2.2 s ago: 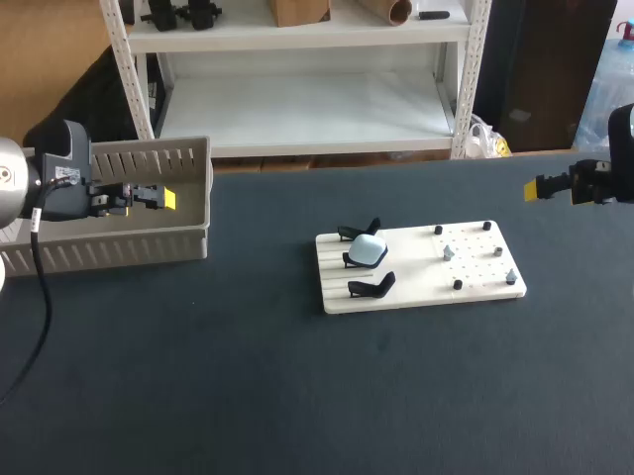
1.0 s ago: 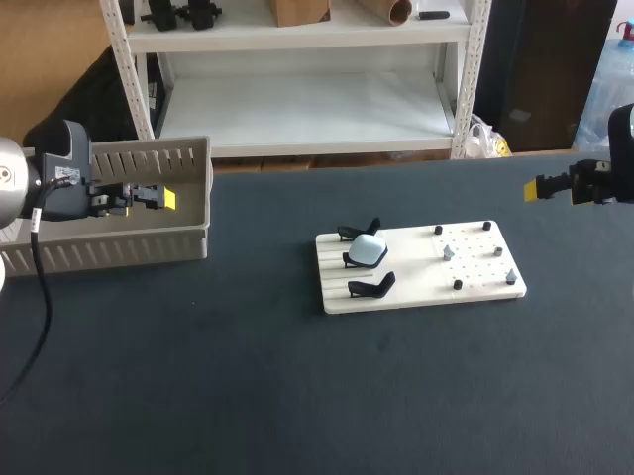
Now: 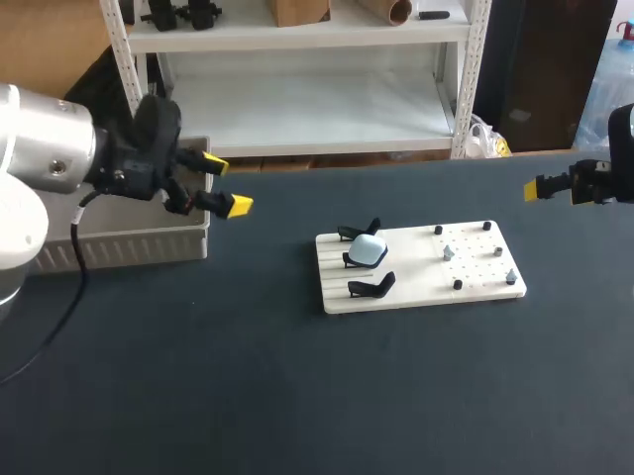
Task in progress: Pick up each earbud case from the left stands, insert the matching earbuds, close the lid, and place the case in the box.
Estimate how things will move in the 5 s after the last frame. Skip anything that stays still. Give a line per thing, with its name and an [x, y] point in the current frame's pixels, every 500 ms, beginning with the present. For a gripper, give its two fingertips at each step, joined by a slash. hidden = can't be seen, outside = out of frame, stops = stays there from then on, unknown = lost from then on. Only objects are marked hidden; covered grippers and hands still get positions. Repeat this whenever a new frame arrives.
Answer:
robot's left gripper: [224, 170]/[247, 204] [271, 192]/[276, 235] [306, 212]/[309, 256] [321, 222]/[323, 262] [338, 235]/[339, 263] [348, 243]/[349, 261] [351, 241]/[352, 257] [356, 243]/[357, 258] [359, 245]/[361, 257] stops

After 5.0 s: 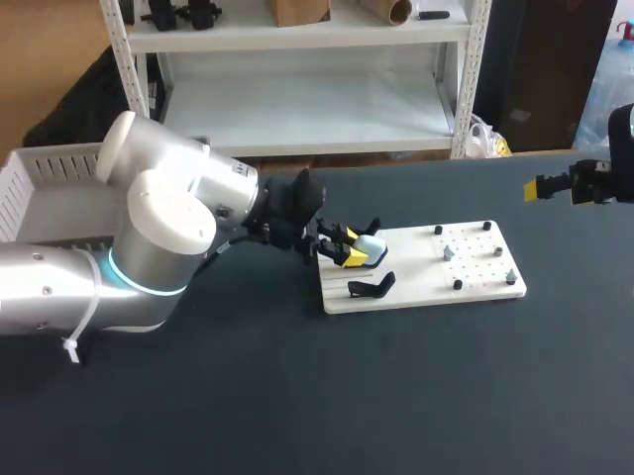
light blue earbud case: [368, 249] [368, 249] [365, 236] [362, 219] [360, 203] [353, 207] [358, 213] [368, 221] stops
robot's left gripper: [362, 247]/[364, 258] [360, 247]/[362, 258] [359, 248]/[361, 259] [359, 240]/[360, 249] [354, 202]/[355, 213] [347, 205]/[348, 217] [353, 217]/[354, 228] [364, 221]/[364, 232] stops
robot's right gripper: [529, 195]/[573, 199] [529, 195]/[573, 199] [529, 195]/[573, 199] [529, 195]/[573, 199] [529, 195]/[573, 199] [529, 195]/[573, 199] [528, 194]/[572, 198] [508, 225]/[549, 219] [469, 244]/[510, 230] [426, 247]/[470, 233] [397, 242]/[441, 229]

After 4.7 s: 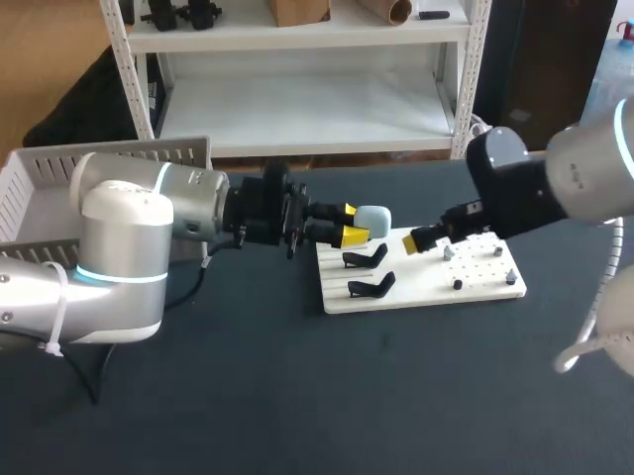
robot's right gripper: [411, 247]/[455, 234] [387, 238]/[431, 226] [379, 235]/[423, 225] [379, 233]/[423, 224] [380, 228]/[424, 221] [379, 221]/[424, 214] [403, 187]/[449, 177] [478, 226]/[527, 209] [507, 271]/[560, 247] [511, 279]/[538, 264] [505, 283]/[533, 269]

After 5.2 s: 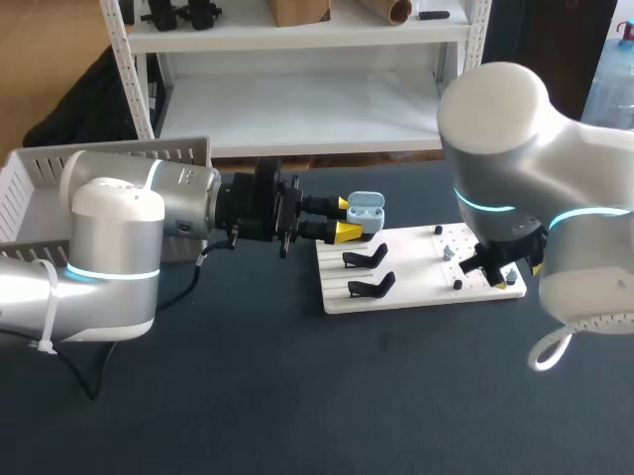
light blue earbud: [511, 276] [511, 276] [511, 276] [511, 276] [513, 276] [519, 255] [470, 235] [425, 228] [410, 213] hidden [390, 202]
robot's right gripper: [505, 282]/[531, 270] [509, 282]/[527, 274] [511, 283]/[527, 276] [510, 283]/[525, 276] [513, 281]/[523, 277] [517, 261]/[527, 256] [471, 242]/[482, 237] [422, 234]/[433, 228] [408, 221]/[420, 217] [391, 210]/[404, 210] [393, 207]/[405, 208]

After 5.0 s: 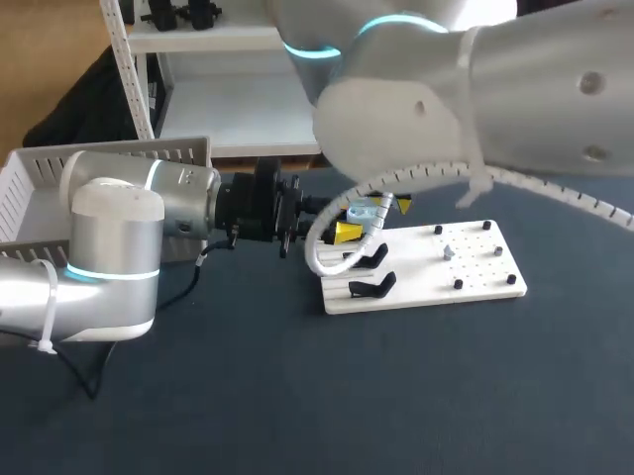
light blue earbud: [390, 202] [379, 198] [373, 202] [370, 207] [368, 209] [370, 212] stops
robot's right gripper: [393, 207]/[405, 208] [378, 196]/[389, 199] [374, 199]/[385, 202] [370, 204]/[380, 207] [369, 206]/[379, 209] [372, 207]/[381, 210] [373, 210]/[383, 213] [365, 210]/[386, 217] [383, 180]/[407, 186] [447, 196]/[481, 205] [446, 231]/[475, 242]

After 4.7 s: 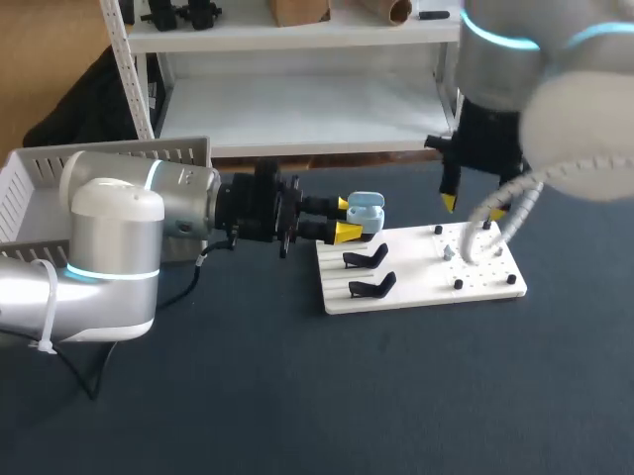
light blue earbud: [448, 252] [448, 252] [448, 252] [448, 252] [448, 252] [452, 246] [457, 239] [459, 225] [450, 189] [435, 185] [412, 193]
robot's right gripper: [458, 210]/[490, 219] [445, 241]/[472, 254] [441, 252]/[465, 264] [444, 249]/[463, 259] [445, 250]/[461, 258] [445, 253]/[459, 259] [446, 254]/[455, 258] [461, 232]/[471, 236] [441, 188]/[453, 191] [436, 187]/[449, 188] [395, 199]/[407, 200]

